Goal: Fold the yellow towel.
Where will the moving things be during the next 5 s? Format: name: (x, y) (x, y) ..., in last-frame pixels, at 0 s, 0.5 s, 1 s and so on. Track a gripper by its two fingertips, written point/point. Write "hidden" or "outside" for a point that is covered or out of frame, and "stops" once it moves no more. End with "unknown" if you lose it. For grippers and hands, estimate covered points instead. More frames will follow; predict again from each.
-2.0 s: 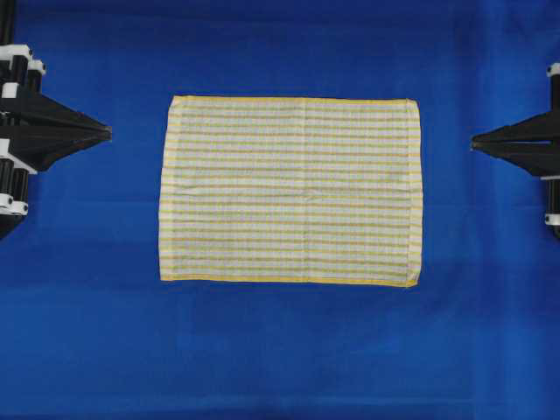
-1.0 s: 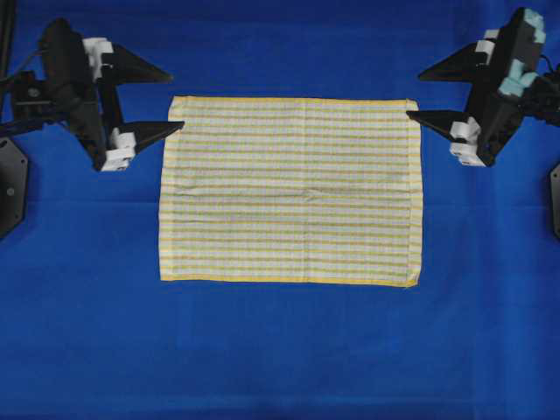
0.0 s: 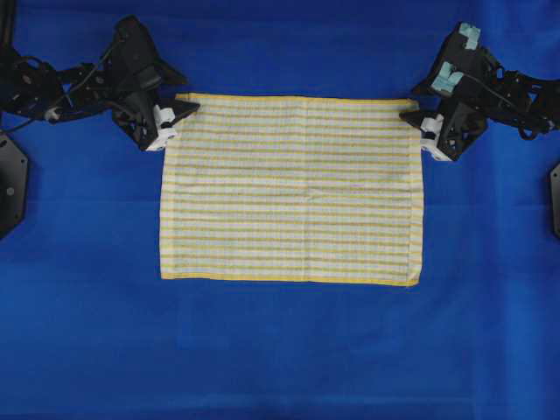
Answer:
yellow checked towel: (291, 190) (292, 187) (290, 183) (291, 180) (291, 191) (291, 210) (291, 222) stops
robot's left gripper: (183, 78)/(196, 106) (190, 95)/(192, 100) (183, 94)/(185, 99) (190, 83)/(192, 89) (183, 121)/(185, 126) (186, 189)/(187, 195) (182, 226)/(182, 232) (180, 238)/(179, 244) (184, 235)/(183, 249) (185, 204)/(185, 250) (182, 160)/(189, 202)
robot's right gripper: (401, 117)/(418, 89) (407, 106)/(411, 99) (406, 92)/(410, 86) (408, 85)/(413, 79) (412, 115)/(416, 108) (413, 173)/(415, 166) (414, 208)/(415, 200) (414, 230)/(415, 222) (410, 248)/(414, 218) (408, 242)/(414, 199) (410, 192)/(424, 154)

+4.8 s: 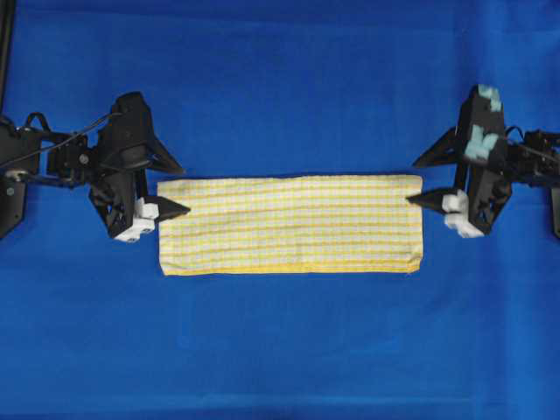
yellow checked towel: (291, 225) (291, 225) (291, 225) (290, 223) (294, 202) (298, 180) (305, 167) (312, 157) (338, 149) (348, 144) (333, 145)
robot's left gripper: (182, 169)/(189, 212) (181, 162)/(189, 201) (180, 176)/(183, 188) (180, 179)/(181, 184) (187, 158)/(188, 163) (188, 164)/(189, 170) (212, 220)/(212, 226) (262, 269)/(261, 276) (345, 285)/(345, 292) (367, 276)/(367, 283) (334, 271)/(333, 277)
robot's right gripper: (408, 202)/(420, 162) (405, 196)/(420, 159) (405, 195)/(418, 162) (407, 186)/(409, 179) (411, 171)/(413, 162) (411, 159)/(413, 151) (391, 87)/(394, 79) (369, 29)/(373, 21) (347, 11)/(352, 3) (350, 3)/outside (335, 7)/outside

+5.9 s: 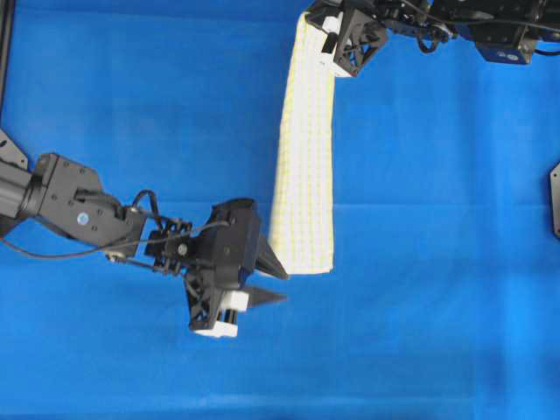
yellow checked towel: (305, 147) (295, 148) (285, 149) stops
robot's left gripper: (289, 276)/(286, 298) (289, 254)/(283, 300) (258, 171)/(261, 215) (237, 108)/(249, 149) (234, 43)/(255, 89) (236, 6)/(263, 47) (243, 14)/(269, 52) (255, 29)/(257, 32) (256, 28)/(258, 31) (258, 20)/(260, 23) (262, 48)/(264, 51)
robot's right gripper: (304, 20)/(312, 6) (292, 39)/outside (330, 43)/(354, 3) (350, 54)/(375, 15) (336, 44)/(363, 6) (325, 41)/(354, 10) (320, 46)/(351, 20) (328, 35)/(334, 31) (328, 34)/(333, 30) (332, 26)/(338, 22) (329, 41)/(334, 37)

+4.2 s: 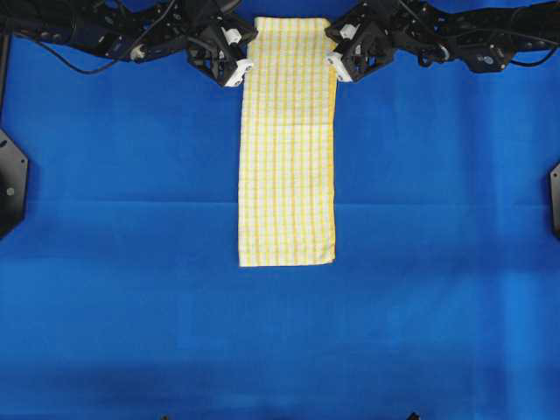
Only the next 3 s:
yellow checked towel: (287, 143) (288, 145) (288, 154) (288, 181) (287, 196) (286, 202) (286, 202)
robot's left gripper: (256, 28)/(258, 31) (258, 23)/(260, 27) (263, 64)/(265, 68) (260, 142)/(261, 146) (245, 226)/(245, 230) (243, 239)/(243, 243) (243, 240)/(243, 245)
robot's right gripper: (329, 31)/(334, 27) (333, 26)/(338, 22) (326, 58)/(331, 52) (326, 128)/(330, 122) (326, 193)/(329, 185) (327, 204)/(329, 196) (328, 220)/(330, 212)

